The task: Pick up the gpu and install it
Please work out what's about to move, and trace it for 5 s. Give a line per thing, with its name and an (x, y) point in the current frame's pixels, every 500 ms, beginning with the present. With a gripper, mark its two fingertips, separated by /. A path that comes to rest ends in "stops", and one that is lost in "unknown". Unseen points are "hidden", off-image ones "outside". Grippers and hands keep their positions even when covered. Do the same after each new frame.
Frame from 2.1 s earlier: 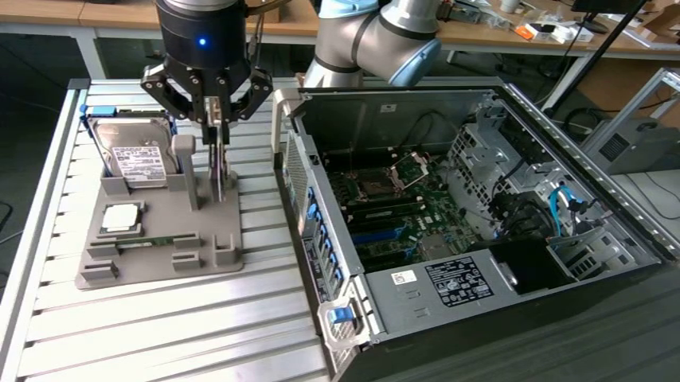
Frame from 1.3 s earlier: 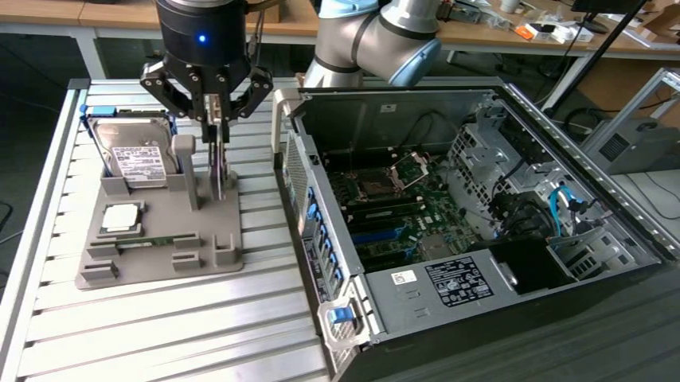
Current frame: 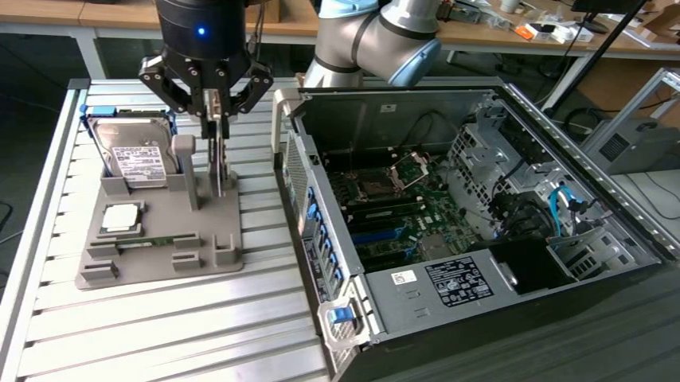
graphics card: (217, 147) (217, 146) (217, 145) (217, 143) (216, 141) (216, 140) (216, 138) (216, 137) stops
gripper: (225, 132)/(210, 132) (225, 130)/(210, 130) (225, 129)/(210, 129) (225, 127)/(210, 128) (224, 126)/(210, 126) (224, 124)/(210, 124) (224, 123)/(209, 123) (224, 122)/(209, 122) stops

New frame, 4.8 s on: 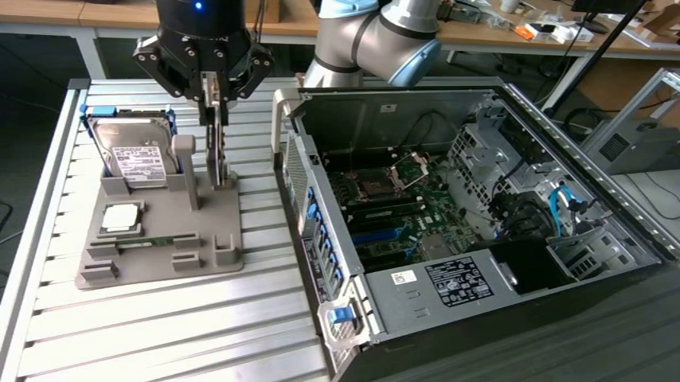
graphics card: (215, 134) (215, 132) (215, 131) (214, 129) (214, 127) (214, 126) (214, 124) (214, 122) (212, 120) stops
gripper: (224, 118)/(209, 118) (224, 117)/(209, 117) (224, 115)/(209, 115) (224, 114)/(208, 114) (224, 112)/(208, 112) (223, 110)/(208, 110) (223, 108)/(208, 108) (223, 107)/(208, 107) (223, 105)/(208, 105) stops

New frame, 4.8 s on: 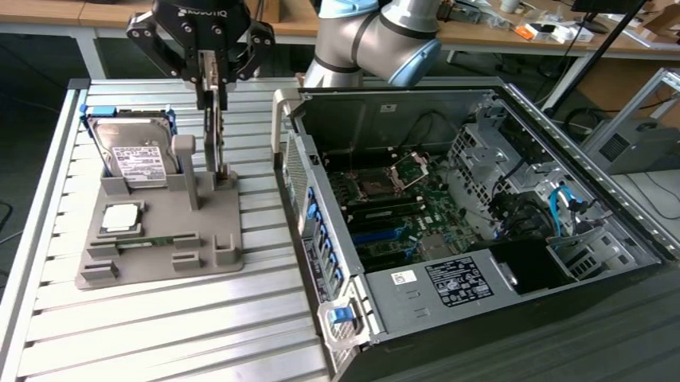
graphics card: (212, 118) (212, 115) (212, 113) (212, 111) (211, 109) (211, 106) (211, 104) (211, 102) (210, 99) (210, 96) (210, 93)
gripper: (223, 102)/(207, 102) (223, 100)/(207, 100) (223, 98)/(207, 98) (222, 96)/(207, 96) (222, 94)/(206, 94) (222, 91)/(206, 91) (222, 88)/(206, 88) (222, 86)/(206, 86) (222, 84)/(205, 84) stops

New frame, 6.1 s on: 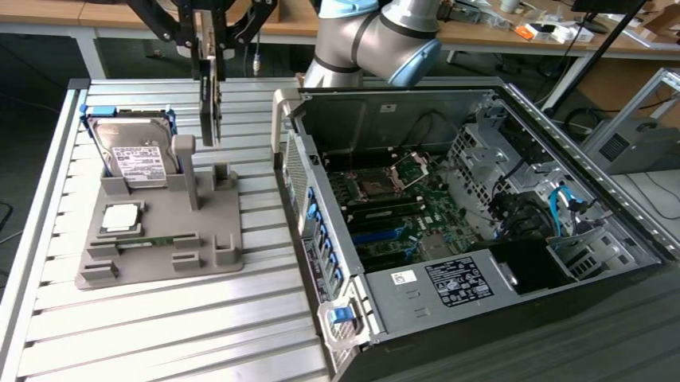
graphics card: (209, 87) (211, 89) (214, 92) (216, 94) (219, 99) (225, 101) (233, 102) (238, 102) (242, 102) (246, 102) (249, 102)
gripper: (221, 73)/(204, 72) (222, 74)/(205, 73) (223, 77)/(206, 76) (224, 81)/(207, 81) (228, 85)/(211, 85) (235, 86)/(218, 86) (240, 87)/(224, 86) (246, 87)/(229, 86) (249, 87)/(233, 87) (253, 87)/(237, 87) (256, 88)/(240, 87)

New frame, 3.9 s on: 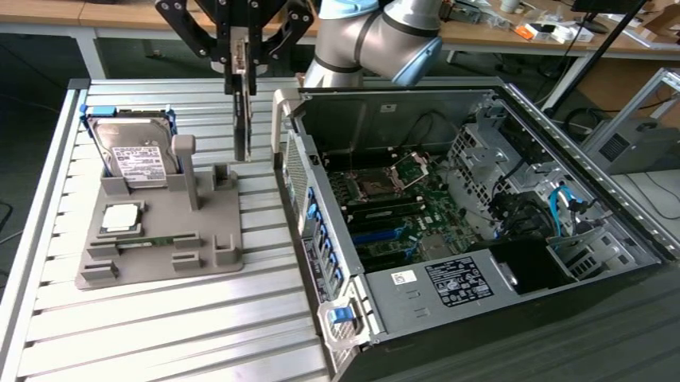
graphics card: (241, 102) (245, 102) (249, 102) (251, 102) (255, 102) (260, 102) (265, 102) (270, 103) (275, 103) (281, 104) (286, 105)
gripper: (249, 87)/(232, 87) (252, 87)/(236, 87) (256, 88)/(239, 87) (258, 88)/(242, 87) (261, 88)/(245, 87) (265, 88)/(249, 88) (269, 89)/(253, 88) (274, 89)/(259, 88) (279, 89)/(264, 88) (284, 89)/(269, 88) (290, 90)/(275, 89)

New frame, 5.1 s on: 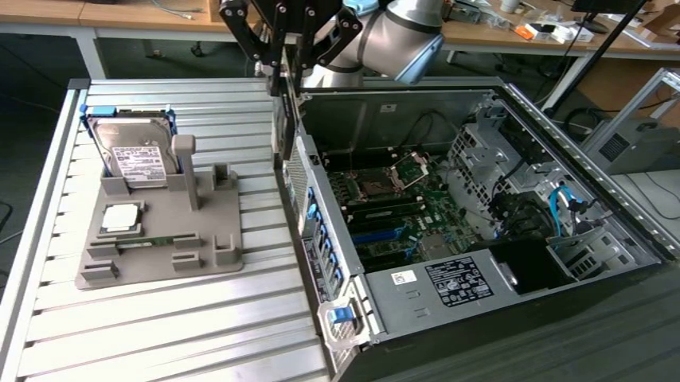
graphics card: (287, 105) (292, 106) (297, 107) (303, 110) (307, 111) (312, 112) (318, 114) (323, 115) (328, 116) (334, 117) (339, 118)
gripper: (291, 90)/(276, 89) (296, 91)/(281, 90) (301, 95)/(286, 94) (307, 97)/(292, 96) (312, 98)/(297, 97) (317, 99)/(303, 98) (323, 100)/(308, 99) (329, 101)/(315, 100) (334, 102)/(320, 101) (339, 103)/(325, 102) (345, 105)/(332, 104)

